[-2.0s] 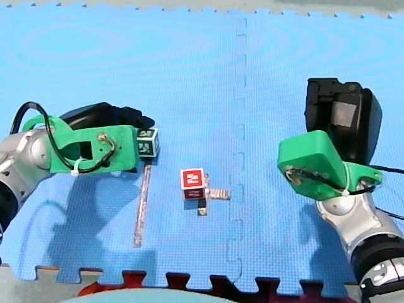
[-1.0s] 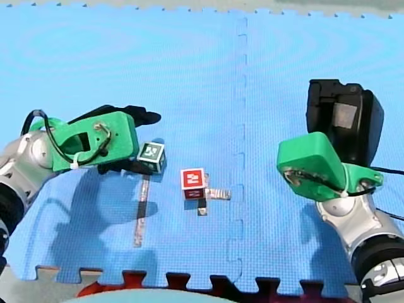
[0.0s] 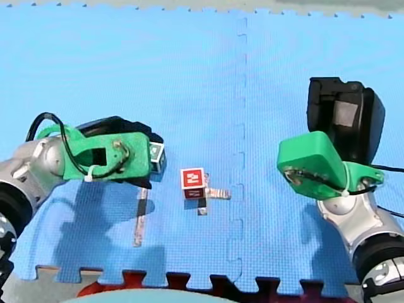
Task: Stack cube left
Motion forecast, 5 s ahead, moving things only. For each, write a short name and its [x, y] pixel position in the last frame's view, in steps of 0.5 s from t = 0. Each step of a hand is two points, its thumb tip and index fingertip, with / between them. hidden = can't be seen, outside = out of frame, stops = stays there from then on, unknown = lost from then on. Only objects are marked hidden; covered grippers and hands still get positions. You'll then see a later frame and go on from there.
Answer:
green cube with white markers: [152, 157] [152, 157] [153, 165] [154, 168] stops
left robot hand: [150, 186]/[162, 141] [144, 182]/[153, 138] [141, 181]/[147, 150] [145, 184]/[150, 149] [143, 187]/[154, 134] [142, 187]/[155, 126] [142, 186]/[155, 123] [145, 186]/[159, 123] [148, 187]/[164, 124] [151, 188]/[167, 142] [155, 186]/[170, 155]

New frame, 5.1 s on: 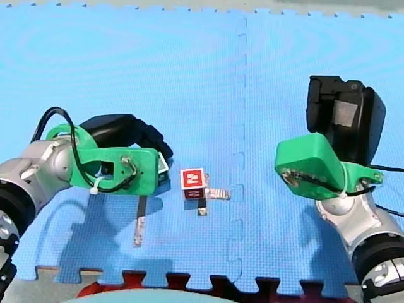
green cube with white markers: [156, 169] [156, 170] [156, 172] [153, 167] [150, 159] [152, 143] [153, 128] [162, 126] [173, 129] [180, 133] [185, 141]
left robot hand: [156, 186]/[171, 156] [160, 184]/[173, 160] [160, 184]/[174, 160] [155, 179]/[170, 155] [152, 172]/[168, 147] [154, 159]/[170, 132] [155, 145]/[174, 117] [163, 141]/[184, 114] [174, 144]/[196, 119] [179, 147]/[203, 124] [185, 155]/[208, 132]

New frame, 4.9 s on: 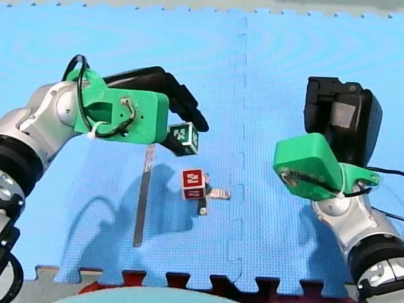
green cube with white markers: [184, 139] [190, 150] [191, 157] [190, 165] [191, 167] [191, 167] [189, 168] [189, 168] [191, 168] [189, 170] [187, 171]
left robot hand: [184, 153]/[206, 130] [190, 162]/[212, 141] [191, 169]/[213, 149] [190, 176]/[212, 158] [191, 177]/[213, 160] [191, 177]/[213, 160] [189, 178]/[210, 160] [190, 177]/[211, 160] [191, 177]/[212, 160] [190, 180]/[210, 162] [188, 183]/[209, 165]

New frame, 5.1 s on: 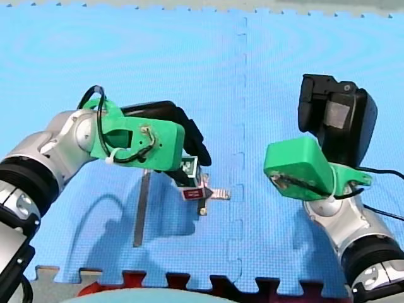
left robot hand: [188, 183]/[208, 165] [190, 184]/[210, 164] [192, 185]/[212, 164] [199, 178]/[222, 148] [203, 173]/[229, 134] [200, 175]/[227, 129] [158, 128]/[184, 65] [129, 102]/[147, 35] [116, 96]/[122, 59] [78, 97]/[90, 68] [66, 100]/[78, 73]
right robot hand: [300, 112]/[304, 129] [300, 112]/[303, 130] [299, 114]/[302, 132] [298, 112]/[301, 130] [297, 112]/[301, 129] [297, 112]/[300, 129] [302, 116]/[305, 134] [304, 123]/[307, 140] [314, 132]/[318, 150] [331, 138]/[337, 155] [336, 141]/[342, 157]

